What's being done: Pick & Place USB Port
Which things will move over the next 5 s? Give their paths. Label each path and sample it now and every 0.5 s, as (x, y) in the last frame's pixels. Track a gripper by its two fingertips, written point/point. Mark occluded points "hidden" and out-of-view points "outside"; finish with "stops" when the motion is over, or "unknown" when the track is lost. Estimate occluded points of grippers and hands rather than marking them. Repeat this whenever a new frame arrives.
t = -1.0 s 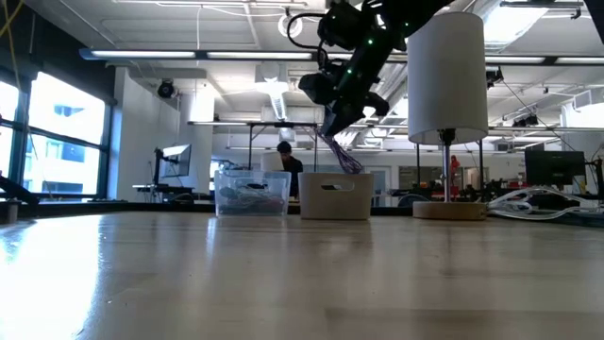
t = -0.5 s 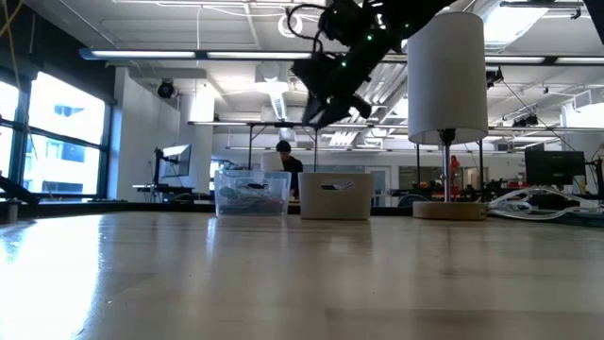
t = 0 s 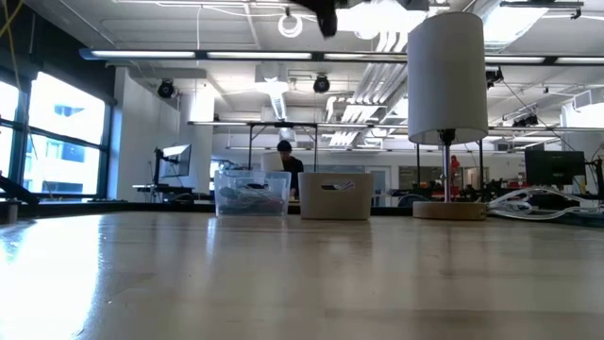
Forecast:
robot's left gripper: outside outside outside outside outside outside outside outside outside (146, 28)/(146, 28) (161, 66)/(161, 66)
robot's right gripper: outside/(275, 4) outside outside outside outside outside outside outside outside (510, 6)/(510, 6) (473, 53)/(473, 53)

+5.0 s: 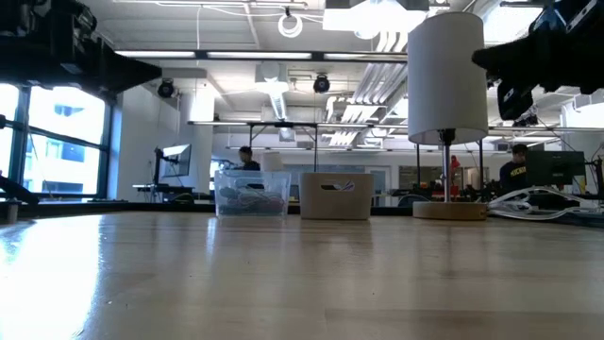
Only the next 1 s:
robot's left gripper: (161, 66)/(161, 66) (161, 74)/(161, 74) (161, 81)/(161, 81)
robot's right gripper: (473, 53)/(473, 53) (461, 87)/(461, 87) (459, 89)/(459, 89)

